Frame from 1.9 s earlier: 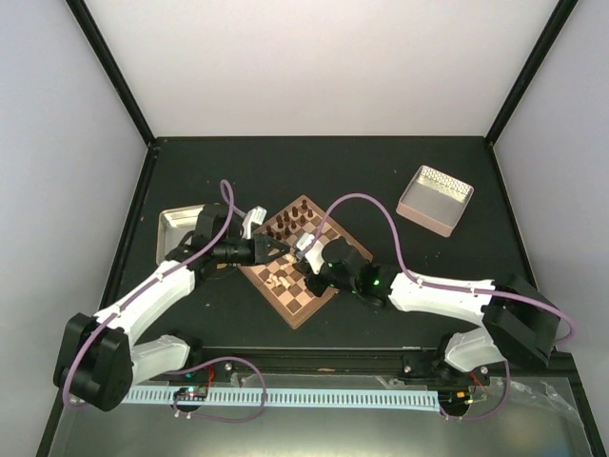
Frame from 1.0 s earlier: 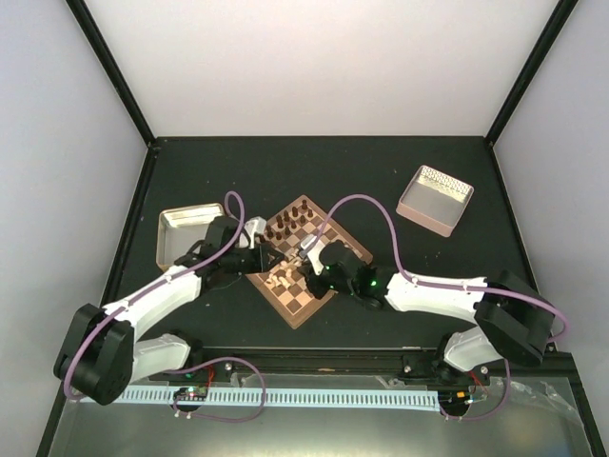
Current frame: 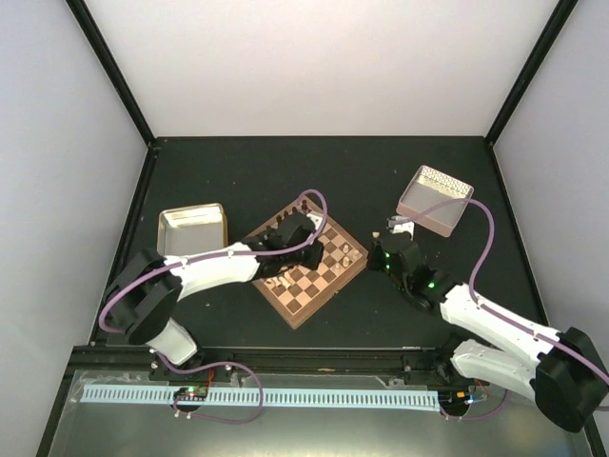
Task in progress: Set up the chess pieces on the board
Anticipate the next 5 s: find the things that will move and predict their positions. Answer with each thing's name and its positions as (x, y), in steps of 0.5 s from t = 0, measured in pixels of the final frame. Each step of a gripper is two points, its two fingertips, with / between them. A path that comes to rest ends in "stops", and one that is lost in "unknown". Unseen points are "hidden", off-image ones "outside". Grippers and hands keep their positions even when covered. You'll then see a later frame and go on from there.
left gripper: (322, 257)/(316, 269) (336, 254)/(331, 265) (339, 255)/(332, 267) (342, 249)/(333, 263) (343, 250)/(333, 265) (341, 255)/(331, 268) (341, 253)/(331, 267) (345, 246)/(333, 261) (334, 240)/(325, 253) (323, 234)/(317, 245) (313, 229)/(309, 238)
right gripper: (374, 241)/(379, 240) (381, 242)/(386, 241) (381, 245)/(386, 243) (378, 246)/(383, 244) (376, 247)/(381, 245) (374, 246)/(379, 244) (372, 245)/(377, 243) (366, 244)/(370, 242) (345, 243)/(349, 241) (324, 243)/(326, 240) (304, 243)/(307, 237)

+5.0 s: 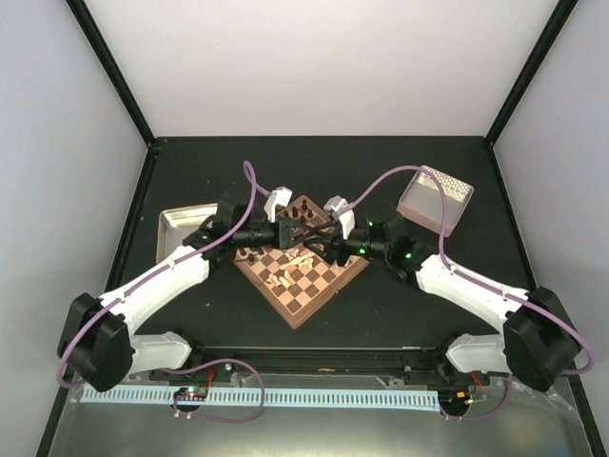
white chess pawn: hidden (307, 225) (307, 216) (306, 215) (304, 223) (315, 238) hidden hidden hidden hidden hidden
left gripper: (313, 229)/(308, 238) (305, 215)/(303, 220) (305, 206)/(303, 212) (305, 206)/(303, 213) (300, 207)/(297, 215) (270, 218)/(267, 236) (249, 221)/(246, 249) (246, 229)/(242, 258) (246, 218)/(242, 249) (243, 215)/(239, 247) (240, 213)/(236, 245)
right gripper: (304, 244)/(306, 236) (308, 226)/(310, 223) (309, 215)/(310, 211) (309, 216)/(310, 212) (309, 225)/(311, 221) (318, 242)/(320, 238) (319, 267)/(321, 261) stops

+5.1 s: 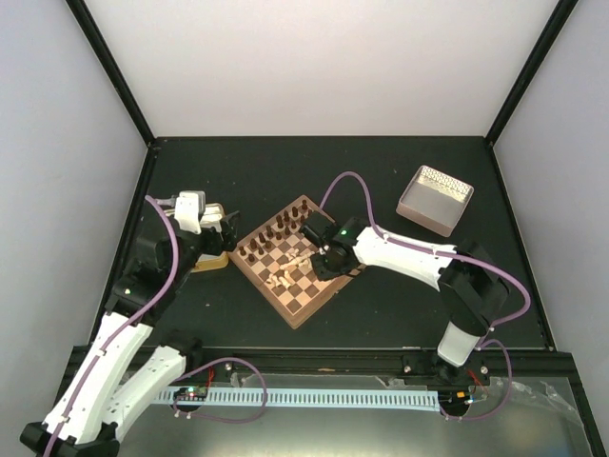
left gripper: (239, 212)/(235, 245) (240, 215)/(236, 246) (240, 214)/(236, 247) (239, 214)/(235, 247) (238, 214)/(235, 247) (248, 223)/(244, 248) (270, 252)/(267, 265) (281, 271)/(278, 280) (280, 272)/(276, 283) (282, 273)/(278, 284) (283, 276)/(279, 287)
right gripper: (315, 269)/(318, 264) (314, 272)/(317, 266) (311, 281)/(315, 278) (306, 284)/(312, 281) (302, 282)/(309, 278) (314, 264)/(316, 255) (327, 255)/(324, 242) (328, 259)/(325, 245) stops

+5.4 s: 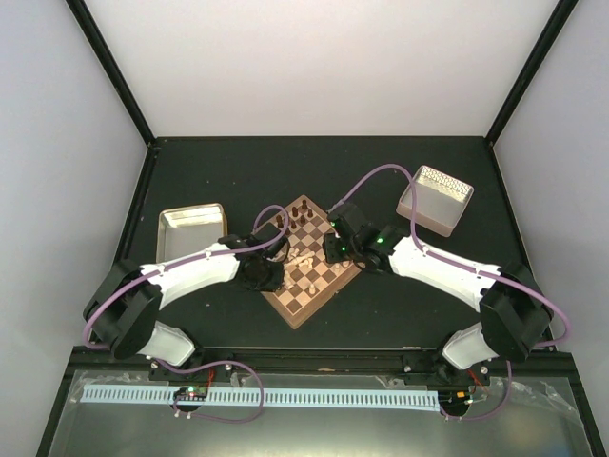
left gripper: (284, 278)/(280, 288) (293, 268)/(290, 276) (302, 257)/(299, 263) (310, 249)/(308, 254) (311, 255)/(309, 259) (285, 249)/(291, 255) (212, 224)/(239, 237) (187, 229)/(219, 241) stops
right gripper: (327, 261)/(324, 248) (320, 256)/(318, 246) (312, 252)/(312, 244) (307, 249)/(308, 243) (309, 250)/(310, 245) (312, 252)/(312, 247) (316, 257)/(313, 249) (317, 262)/(314, 254) (317, 265)/(314, 256) stops

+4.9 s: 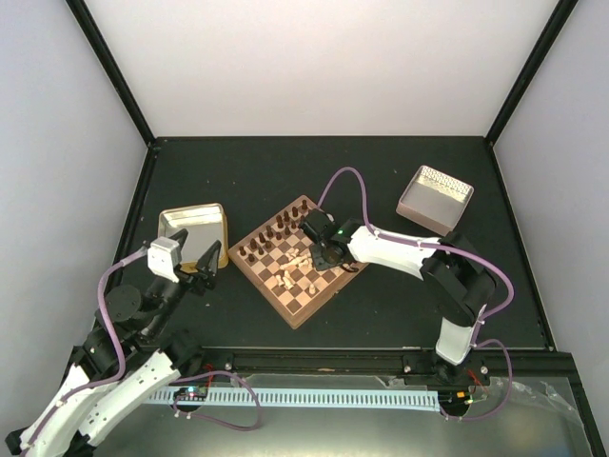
right gripper: (318, 268)/(314, 259) (306, 271)/(302, 261) (293, 276)/(288, 266) (283, 284)/(277, 273) (282, 284)/(277, 276) (287, 279)/(283, 271) (309, 282)/(306, 273) stops

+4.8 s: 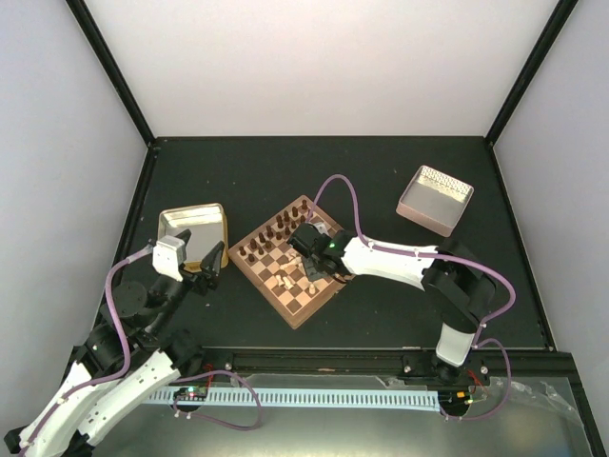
tall white chess piece: (286, 283) (286, 283) hidden hidden hidden (285, 268) (293, 260) (289, 270) (286, 273) (286, 277) (288, 278)
left gripper: (189, 230)/(223, 242) (189, 230)/(223, 242) (189, 230)/(223, 242) (189, 230)/(223, 242) (194, 230)/(227, 241) (226, 235)/(254, 246) (271, 247)/(287, 256) (278, 251)/(288, 258) (273, 253)/(287, 260) (276, 256)/(286, 269) (282, 267)/(288, 277)
right gripper: (310, 281)/(306, 272) (305, 276)/(300, 265) (288, 290)/(281, 279) (287, 296)/(280, 286) (285, 289)/(281, 282) (288, 274)/(287, 268) (294, 271)/(295, 265) (291, 281)/(293, 274) stops

